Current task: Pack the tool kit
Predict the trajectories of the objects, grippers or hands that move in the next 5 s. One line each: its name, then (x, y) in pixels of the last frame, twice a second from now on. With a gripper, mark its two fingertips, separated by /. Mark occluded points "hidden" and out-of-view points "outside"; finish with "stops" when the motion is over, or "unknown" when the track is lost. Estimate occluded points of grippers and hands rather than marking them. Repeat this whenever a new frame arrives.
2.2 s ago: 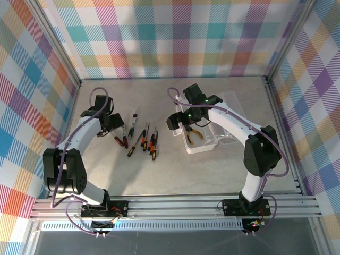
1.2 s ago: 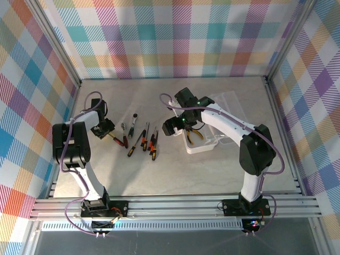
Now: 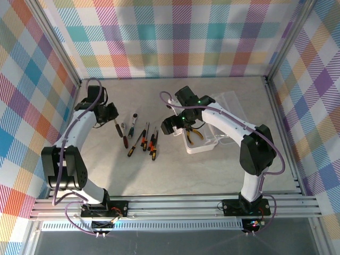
black-headed ratchet with red and black handle: (117, 125) (148, 117) (158, 114) (159, 113) (188, 111) (205, 113) (206, 118) (207, 122) stops
robot's left gripper: (113, 116)/(114, 115) (150, 104)/(151, 104) (157, 103)/(158, 103) (158, 101)/(159, 101) (126, 104)/(144, 100) (114, 118)/(132, 114) (116, 119)/(134, 116) (120, 129)/(138, 126) (129, 145)/(140, 145) (131, 147)/(137, 147) (134, 147)/(136, 147)
robot's right gripper: (165, 131)/(179, 125) (155, 122)/(166, 117) (156, 122)/(164, 120) (159, 119)/(159, 119) (185, 115)/(186, 115) (210, 124)/(211, 124) (209, 127)/(210, 126) (205, 128)/(212, 126) (200, 126)/(217, 121) stops

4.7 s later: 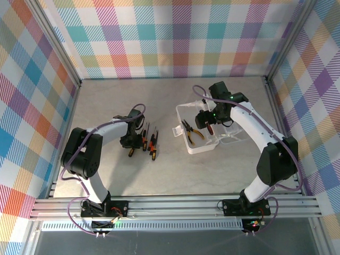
file with black and yellow handle: (135, 144) (135, 144) (145, 123) (166, 110) (183, 101) (190, 103) (207, 105) (223, 110) (226, 115) stops
robot's left gripper: (133, 147)/(136, 147) (134, 147)/(136, 147) (142, 127)/(143, 127) (175, 104)/(176, 103) (184, 102)/(184, 102) (186, 108)/(187, 107) (149, 104)/(166, 103) (126, 122)/(145, 121) (127, 122)/(145, 121) (129, 131)/(147, 131) (136, 138)/(144, 139)
robot's right gripper: (200, 124)/(218, 119) (200, 124)/(218, 119) (198, 122)/(215, 117) (177, 124)/(189, 119) (178, 119)/(185, 116) (183, 115)/(184, 114) (211, 111)/(213, 110) (224, 120)/(226, 119) (225, 122)/(233, 120) (214, 118)/(233, 112) (206, 120)/(225, 114)

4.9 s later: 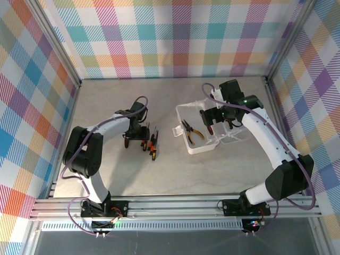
orange and black precision screwdriver: (144, 135) (144, 134) (142, 133) (141, 128) (156, 107) (166, 99) (168, 98) (169, 98) hidden hidden hidden
robot's left gripper: (136, 138)/(145, 138) (138, 137)/(144, 137) (140, 135)/(141, 136) (140, 132)/(140, 132) (155, 110)/(155, 110) (168, 101)/(168, 101) (169, 103)/(169, 103) (170, 103)/(170, 102) (140, 106)/(156, 104) (117, 118)/(136, 117) (117, 119)/(136, 117)
robot's right gripper: (207, 119)/(225, 113) (206, 120)/(225, 114) (206, 120)/(225, 114) (205, 120)/(224, 114) (188, 120)/(203, 114) (171, 118)/(180, 114) (167, 114)/(174, 110) (167, 111)/(168, 110) (195, 108)/(196, 108) (240, 116)/(241, 116) (242, 121)/(245, 120)

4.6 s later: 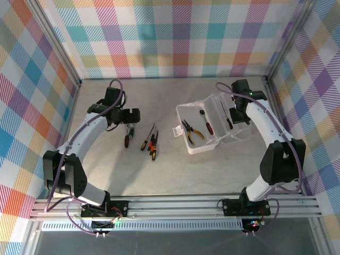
silver-headed ratchet with red and black handle: (127, 135) (127, 135) (127, 135) (127, 135) (128, 135) (129, 134) (129, 133) (139, 129) (158, 124) (162, 123) (185, 117)
robot's left gripper: (117, 118)/(136, 117) (117, 119)/(136, 117) (119, 122)/(137, 121) (121, 130)/(132, 129) (122, 125)/(129, 123) (126, 122)/(128, 122) (124, 124)/(126, 124) (143, 111)/(144, 110) (157, 107)/(158, 106) (159, 106)/(160, 105) (140, 106)/(156, 103)
robot's right gripper: (242, 118)/(243, 118) (241, 121)/(246, 119) (235, 116)/(247, 113) (209, 117)/(228, 111) (207, 118)/(225, 111) (206, 119)/(224, 112) (204, 120)/(222, 113) (174, 127)/(189, 118) (156, 130)/(167, 125) (157, 128)/(159, 127) (180, 119)/(182, 118)

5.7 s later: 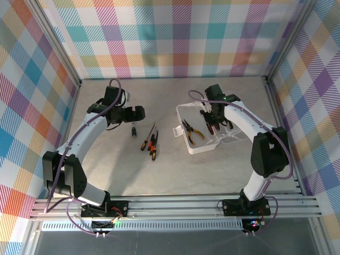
file with black and yellow handle: (148, 138) (148, 138) (148, 138) (148, 138) (148, 138) (153, 130) (159, 121) (166, 112) (177, 109) (190, 107) (207, 106)
robot's left gripper: (123, 117)/(141, 115) (121, 119)/(140, 116) (121, 120)/(139, 118) (131, 132)/(146, 132) (141, 142)/(148, 142) (141, 143)/(144, 144) (141, 141)/(143, 141) (160, 121)/(161, 121) (178, 121)/(179, 121) (180, 121)/(181, 121) (159, 117)/(174, 118)
robot's right gripper: (212, 121)/(215, 120) (210, 120)/(216, 117) (201, 121)/(217, 115) (195, 119)/(212, 112) (195, 121)/(212, 114) (195, 121)/(212, 114) (194, 120)/(211, 113) (185, 116)/(200, 113) (177, 109)/(187, 108) (178, 109)/(178, 109) (209, 102)/(209, 102)

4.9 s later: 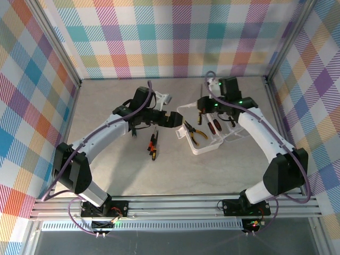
file with black and yellow handle: (201, 105) (232, 110) (234, 113) (231, 114) (231, 114) (231, 114) (231, 114) (231, 114) (231, 114) hidden hidden
orange and black precision screwdriver: (152, 139) (152, 139) (152, 139) (152, 139) (152, 139) (152, 139) (152, 135) (152, 128) (152, 121) (162, 110) (172, 101)
robot's left gripper: (169, 119)/(182, 121) (131, 120)/(149, 121) (129, 124)/(148, 124) (130, 124)/(148, 125) (136, 133)/(152, 134) (145, 140)/(153, 140) (146, 138)/(152, 139) (145, 138)/(148, 139) (146, 133)/(147, 133) (167, 106)/(167, 106) (174, 104)/(174, 104)
robot's right gripper: (197, 104)/(198, 104) (231, 107)/(232, 107) (234, 109)/(234, 109) (229, 112)/(234, 110) (216, 109)/(235, 103) (211, 114)/(230, 109) (210, 115)/(229, 110) (210, 115)/(228, 110) (207, 115)/(225, 111) (185, 120)/(197, 115) (174, 117)/(182, 114)

